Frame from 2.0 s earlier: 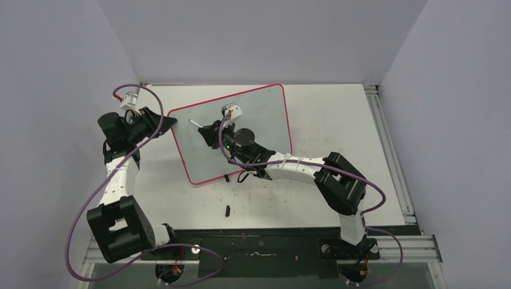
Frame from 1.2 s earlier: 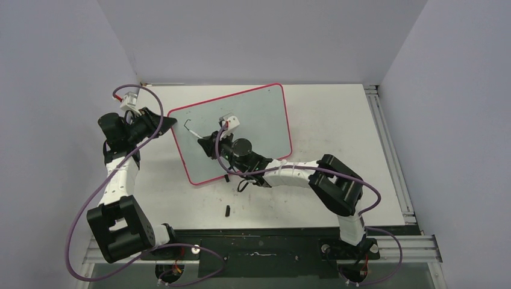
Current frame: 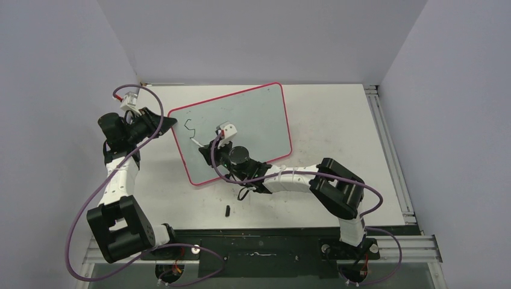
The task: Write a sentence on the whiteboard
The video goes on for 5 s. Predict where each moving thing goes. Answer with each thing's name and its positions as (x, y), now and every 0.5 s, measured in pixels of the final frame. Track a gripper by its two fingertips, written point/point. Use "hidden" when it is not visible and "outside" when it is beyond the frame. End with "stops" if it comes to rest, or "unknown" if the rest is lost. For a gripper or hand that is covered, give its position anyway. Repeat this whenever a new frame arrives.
white marker pen: (203, 149) (204, 145) (207, 139) (209, 138) (208, 138) (210, 137) (212, 137) (213, 133) (208, 130) (206, 132) (207, 135)
robot's right gripper: (201, 147)/(203, 146) (202, 144)/(205, 142) (208, 136)/(211, 135) (207, 139)/(210, 138) (206, 139)/(208, 137) (208, 137)/(211, 136) (211, 137)/(214, 136) (212, 134)/(215, 132) (206, 130)/(209, 129) (205, 132)/(208, 131) (206, 135)/(209, 133)

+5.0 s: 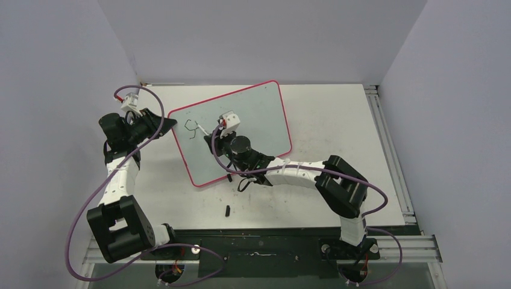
white marker pen: (208, 136) (210, 139) (212, 142) (214, 145) (216, 138) (218, 133) (215, 135) (214, 137) (215, 137) (215, 143) (216, 146)
robot's right gripper: (206, 136)/(209, 134) (209, 146)/(212, 145) (211, 148)/(214, 147) (214, 147)/(216, 145) (218, 128)/(221, 126) (216, 135)/(218, 133) (213, 136)/(216, 134) (213, 138)/(216, 136) (214, 137)/(217, 136) (215, 146)/(218, 145) (216, 147)/(218, 146)

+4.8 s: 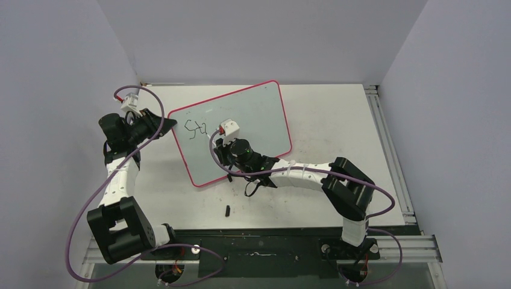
white marker pen: (216, 147) (218, 144) (220, 141) stops
robot's right gripper: (216, 148)/(218, 147) (217, 143)/(219, 142) (217, 141)/(220, 139) (220, 141)/(223, 139) (219, 140)/(222, 139) (219, 143)/(222, 141) (221, 147)/(224, 146) (225, 144)/(228, 142) (223, 140)/(226, 139) (221, 144)/(223, 143) (220, 147)/(222, 145)

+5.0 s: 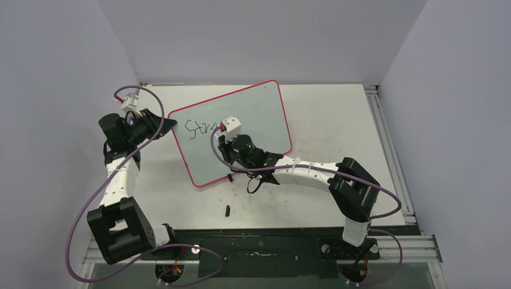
robot's right gripper: (220, 146)/(222, 144) (226, 140)/(229, 139) (225, 139)/(227, 137) (226, 139)/(228, 137) (226, 141)/(229, 139) (228, 146)/(231, 145) (227, 143)/(230, 141) (226, 141)/(229, 139) (228, 139)/(231, 138) (229, 141)/(232, 139) (231, 148)/(233, 147)

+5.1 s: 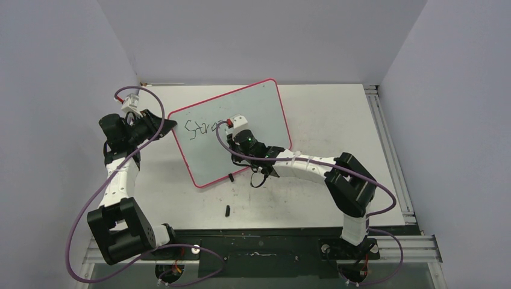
white marker pen: (229, 141) (225, 134) (223, 132) (223, 134) (223, 134) (223, 136) (224, 137) (226, 135) stops
robot's right gripper: (231, 149)/(233, 147) (224, 140)/(227, 138) (223, 139)/(226, 137) (226, 141)/(228, 140) (226, 143)/(228, 141) (226, 145)/(229, 143) (228, 147)/(230, 146) (230, 144)/(232, 143) stops

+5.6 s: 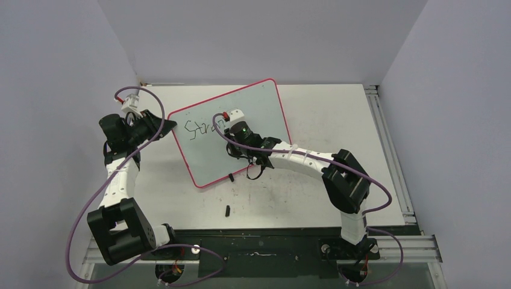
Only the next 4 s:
white marker pen: (227, 135) (232, 132) (239, 130) (258, 135) (281, 162) (273, 197) (269, 215) stops
robot's left gripper: (172, 122)/(175, 122) (172, 123)/(175, 122) (168, 123)/(175, 121) (154, 127)/(173, 124) (193, 126)/(215, 137) (248, 189)/(252, 213) (258, 205)/(258, 225) (260, 210)/(261, 219) (258, 210)/(258, 213)
robot's right gripper: (230, 145)/(233, 144) (232, 146)/(235, 144) (238, 135)/(241, 134) (258, 143)/(261, 141) (277, 168)/(279, 167) (270, 209)/(272, 208) (263, 220)/(264, 219) (262, 224)/(264, 223) (262, 213)/(269, 210)

